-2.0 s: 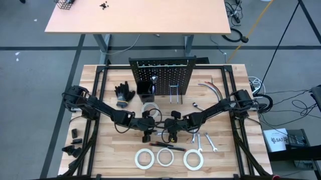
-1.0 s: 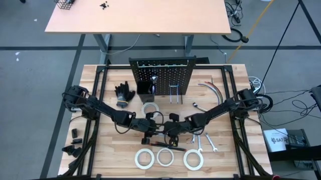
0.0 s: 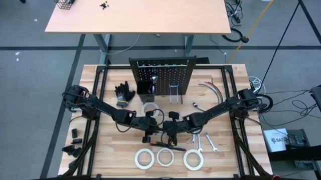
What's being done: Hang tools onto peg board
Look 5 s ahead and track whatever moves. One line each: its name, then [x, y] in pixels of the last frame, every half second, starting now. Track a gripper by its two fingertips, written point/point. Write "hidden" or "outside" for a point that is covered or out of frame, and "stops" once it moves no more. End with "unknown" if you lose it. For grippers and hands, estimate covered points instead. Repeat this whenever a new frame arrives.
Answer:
black screwdriver with red cap: [157, 127] [157, 127] [156, 126] [151, 122] [147, 121] [147, 123] [148, 123] [149, 116] [151, 99] [153, 88] [153, 88]
robot's left gripper: [159, 128]/[159, 132] [158, 131]/[158, 132] [156, 131]/[156, 132] [148, 124]/[148, 125] [148, 121]/[148, 122] [151, 125]/[150, 126] [151, 125]/[150, 126] [152, 121]/[151, 127] [136, 106]/[136, 112] stops
robot's right gripper: [163, 131]/[163, 130] [163, 132]/[163, 128] [164, 133]/[165, 125] [169, 126]/[170, 117] [156, 130]/[155, 120] [150, 127]/[150, 117] [150, 124]/[150, 118] [150, 120]/[150, 118] [150, 102]/[151, 101] [150, 81]/[151, 80] [150, 84]/[151, 83]

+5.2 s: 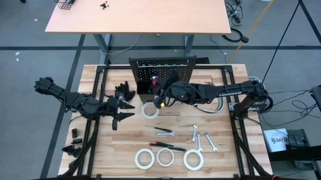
black screwdriver with red cap: [160, 129] [160, 129] [160, 129] [160, 128] [160, 128] [160, 127] [158, 125] [156, 123] [154, 121] [151, 119] [149, 119]
robot's left gripper: [135, 108]/[135, 114] [135, 111]/[135, 116] [145, 122]/[144, 128] [159, 128]/[159, 133] [161, 125]/[160, 130] [160, 129]/[160, 130] [161, 128]/[161, 129] [157, 123]/[157, 123] [155, 121]/[155, 122] [153, 119]/[153, 119] [152, 120]/[151, 120]
robot's right gripper: [151, 86]/[152, 83] [150, 89]/[154, 80] [162, 125]/[163, 117] [171, 136]/[173, 130] [173, 138]/[175, 131] [171, 137]/[174, 131] [171, 138]/[173, 132] [170, 141]/[172, 134] [162, 129]/[164, 120] [159, 127]/[161, 117] [157, 125]/[159, 115]

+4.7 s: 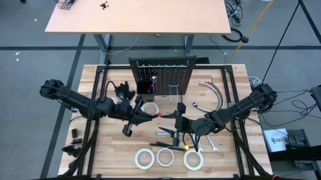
black screwdriver with red cap: [149, 118] [149, 120] [149, 121] [149, 122] [152, 110] [148, 86] [148, 88] hidden [151, 91] stops
robot's left gripper: [152, 118]/[152, 119] [151, 121]/[151, 122] [152, 122]/[152, 123] [153, 120]/[152, 122] [144, 101]/[145, 109] [137, 104]/[138, 111] [137, 105]/[138, 112] [137, 105]/[138, 112] [138, 108]/[138, 114] [147, 122]/[146, 129] [151, 137]/[149, 144]
robot's right gripper: [159, 127]/[161, 117] [157, 124]/[159, 113] [154, 125]/[155, 114] [154, 122]/[154, 120] [154, 107]/[154, 105] [146, 82]/[147, 81] [144, 84]/[145, 83] [143, 89]/[146, 80] [150, 100]/[152, 90] [164, 133]/[164, 123] [176, 142]/[177, 134]

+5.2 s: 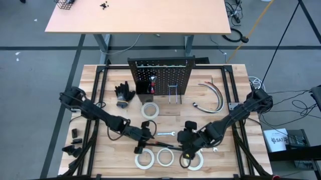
black screwdriver with red cap: [161, 145] [161, 145] [161, 145] [161, 145] [161, 145] [160, 142] [159, 137] [158, 133] [161, 129] [161, 129] [161, 126]
black screwdriver with red cap: [168, 145] [168, 145] [168, 145] [168, 145] [168, 145] [167, 141] [167, 136] [167, 132] [167, 132] [170, 133] [171, 133]
robot's left gripper: [154, 139]/[152, 146] [153, 142]/[152, 148] [151, 139]/[150, 145] [151, 141]/[150, 147] [151, 142]/[150, 144] [146, 132]/[146, 134] [144, 131]/[144, 133] [148, 128]/[147, 129] [150, 125]/[150, 126] [152, 124]/[152, 126] [146, 119]/[145, 125]
robot's right gripper: [179, 146]/[180, 137] [179, 145]/[180, 136] [174, 138]/[176, 130] [171, 135]/[174, 127] [171, 134]/[174, 126] [166, 137]/[168, 129] [156, 131]/[158, 124] [156, 133]/[157, 127] [156, 132]/[157, 127] [157, 130]/[157, 129] [160, 128]/[160, 126]

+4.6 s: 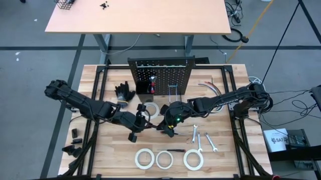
black screwdriver with red cap: [161, 129] [161, 125] [160, 123] [155, 123] [155, 121] [153, 119] [154, 118] [154, 118] [153, 117] [149, 98] [148, 89]
robot's left gripper: [152, 123]/[152, 126] [145, 118]/[145, 125] [143, 111]/[140, 116] [148, 114]/[146, 121] [149, 113]/[147, 118] [149, 112]/[149, 114] [152, 113]/[151, 115] [153, 114]/[153, 115] [150, 110]/[150, 116] [135, 103]/[135, 108] [135, 103]/[135, 108]
robot's right gripper: [157, 130]/[157, 129] [159, 128]/[159, 126] [155, 119]/[155, 118] [151, 121]/[151, 119] [149, 118]/[150, 117] [149, 116]/[149, 115] [147, 120]/[149, 113] [150, 118]/[150, 116] [148, 116]/[148, 114] [143, 93]/[144, 91] [140, 85]/[141, 83]

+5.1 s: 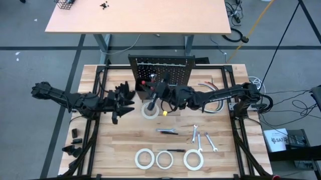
black screwdriver with red cap: [148, 88] [146, 87] [142, 88] [138, 88] [136, 87] [137, 85] [137, 84] [140, 84] [142, 86] [141, 88] [140, 89]
robot's left gripper: [135, 103]/[135, 108] [135, 103]/[135, 108] [135, 103]/[135, 108] [133, 96]/[134, 102] [129, 86]/[129, 86] [143, 85]/[143, 85] [120, 74]/[120, 74] [133, 76]/[133, 76] [140, 75]/[140, 75] [143, 74]/[143, 74] [130, 78]/[130, 78]
robot's right gripper: [141, 83]/[142, 82] [141, 84]/[142, 82] [139, 88]/[144, 79] [142, 94]/[146, 86] [150, 113]/[150, 113] [151, 116]/[151, 115] [155, 117]/[155, 117] [156, 114]/[156, 114] [157, 114]/[157, 114] [157, 114]/[157, 114] [162, 132]/[162, 132]

